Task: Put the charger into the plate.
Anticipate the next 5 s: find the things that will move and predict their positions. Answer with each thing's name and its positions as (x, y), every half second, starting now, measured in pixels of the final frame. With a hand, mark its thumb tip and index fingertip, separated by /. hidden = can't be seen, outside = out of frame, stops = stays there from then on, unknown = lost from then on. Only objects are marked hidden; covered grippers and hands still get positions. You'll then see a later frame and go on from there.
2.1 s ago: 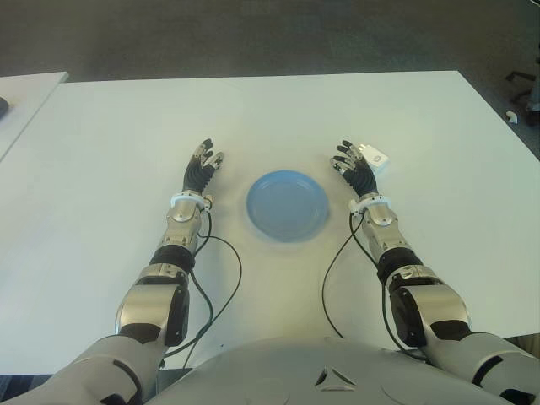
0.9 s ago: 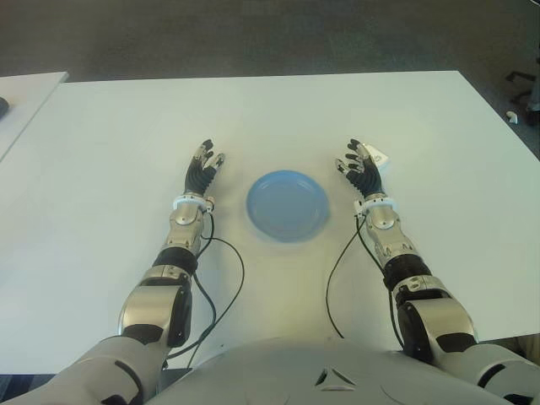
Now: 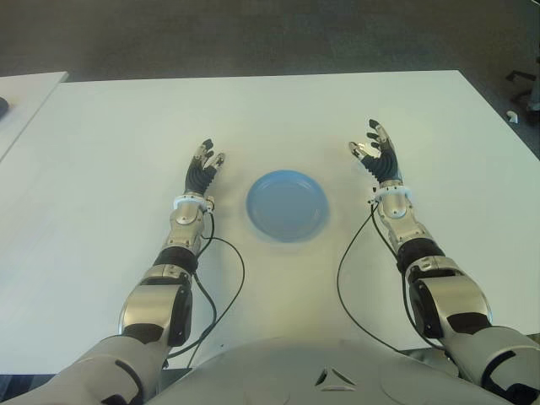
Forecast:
white charger: (373, 158) (373, 158) (373, 158) (372, 158) (370, 157) (371, 157) (372, 159) (372, 159) (373, 160) (367, 165) (375, 175)
left robot hand: (224, 154)/(210, 140) (224, 154)/(211, 139) (225, 154)/(212, 139) (227, 155)/(213, 140) (228, 158)/(215, 142) (227, 166)/(217, 149) (228, 171)/(219, 154) (227, 171)/(218, 154) (227, 171)/(218, 154) stops
right robot hand: (350, 143)/(370, 120) (350, 137)/(372, 111) (349, 139)/(372, 112) (350, 142)/(372, 118) (352, 162)/(370, 140) (357, 167)/(372, 146) (359, 171)/(374, 148) (360, 174)/(374, 148) (362, 177)/(375, 149) (365, 179)/(364, 153) (382, 188)/(373, 163)

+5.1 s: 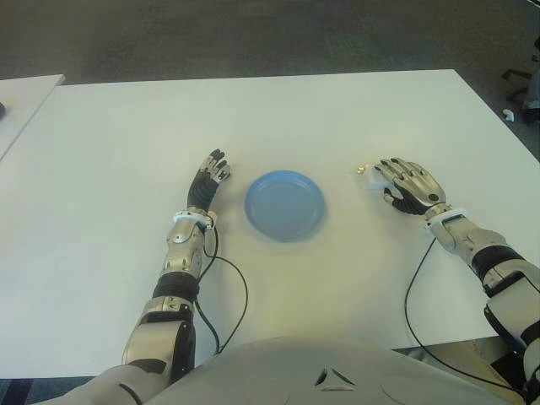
white charger: (377, 176) (374, 185) (371, 190) (373, 193) (373, 194) (373, 194) (373, 194) (373, 194) (371, 195) (368, 195) (363, 197)
right robot hand: (386, 190)/(375, 165) (383, 197)/(370, 173) (378, 205)/(368, 179) (373, 213)/(368, 181) (369, 214)/(370, 177) (369, 206)/(372, 169) (370, 199)/(374, 162) (371, 194)/(375, 161) (366, 193)/(371, 164) (360, 196)/(366, 166) (356, 198)/(362, 165)

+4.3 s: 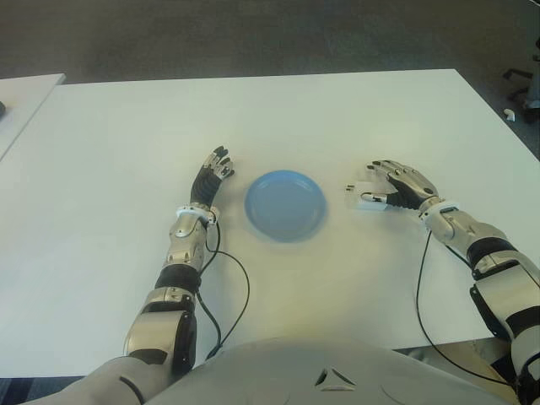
white charger: (370, 195) (365, 196) (360, 198) (355, 199) (357, 201) (358, 203) (358, 203) (358, 203) (356, 205) (354, 208) (351, 210)
right robot hand: (361, 195)/(367, 166) (357, 197)/(363, 166) (353, 199)/(360, 165) (349, 202)/(356, 165) (351, 202)/(357, 165) (352, 203)/(358, 167) (351, 205)/(355, 169) (350, 206)/(352, 171) (349, 209)/(350, 173) (349, 213)/(348, 176) (347, 216)/(345, 176)

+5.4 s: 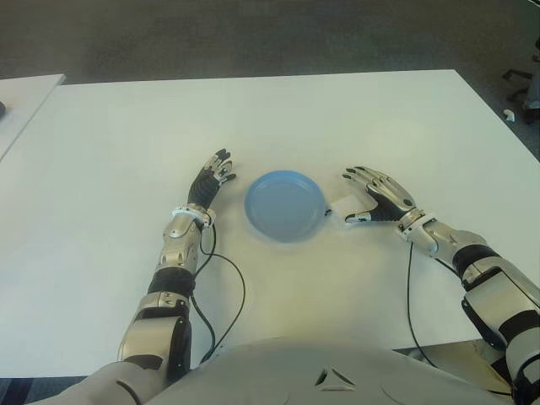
white charger: (348, 212) (347, 210) (348, 207) (351, 203) (356, 199) (361, 198) (365, 198) stops
right robot hand: (345, 219)/(343, 175) (343, 217)/(341, 173) (344, 213)/(344, 171) (347, 208)/(350, 169) (352, 204)/(357, 167) (357, 202)/(365, 165) (362, 202)/(370, 162) (368, 185)/(374, 143) (373, 181)/(379, 138) (371, 185)/(376, 141) (364, 198)/(367, 154)

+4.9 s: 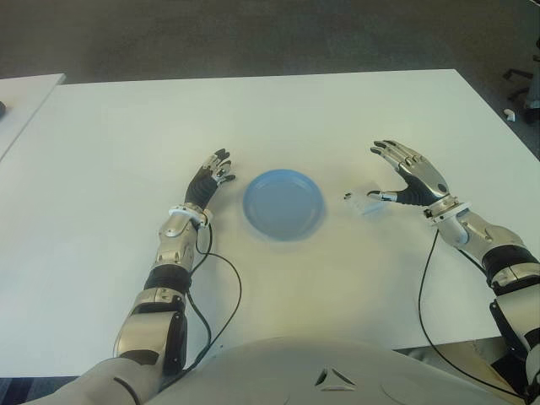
right robot hand: (367, 194)/(370, 149) (353, 213)/(354, 172) (351, 218)/(351, 178) (349, 216)/(350, 177) (348, 212)/(350, 175) (347, 210)/(351, 174) (348, 210)/(353, 174) (350, 211)/(354, 174) stops

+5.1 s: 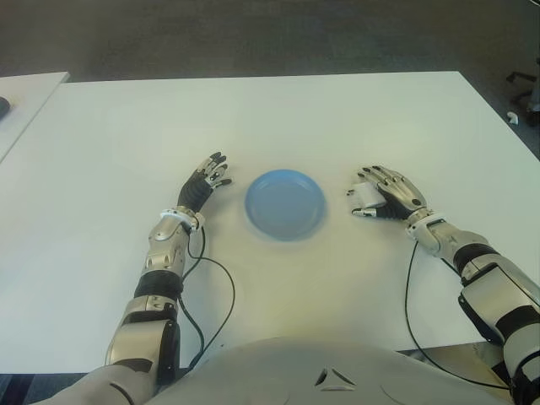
white charger: (369, 196) (369, 196) (369, 196) (369, 196) (369, 196) (370, 196) (371, 196) (372, 196) (372, 193) (368, 175) (360, 155)
right robot hand: (352, 212)/(358, 174) (352, 212)/(358, 174) (352, 212)/(358, 174) (353, 212)/(358, 174) (353, 212)/(358, 174) (353, 213)/(366, 180) (353, 213)/(368, 181) (354, 214)/(368, 182) (354, 211)/(366, 179) (349, 195)/(361, 159) (341, 176)/(353, 139)

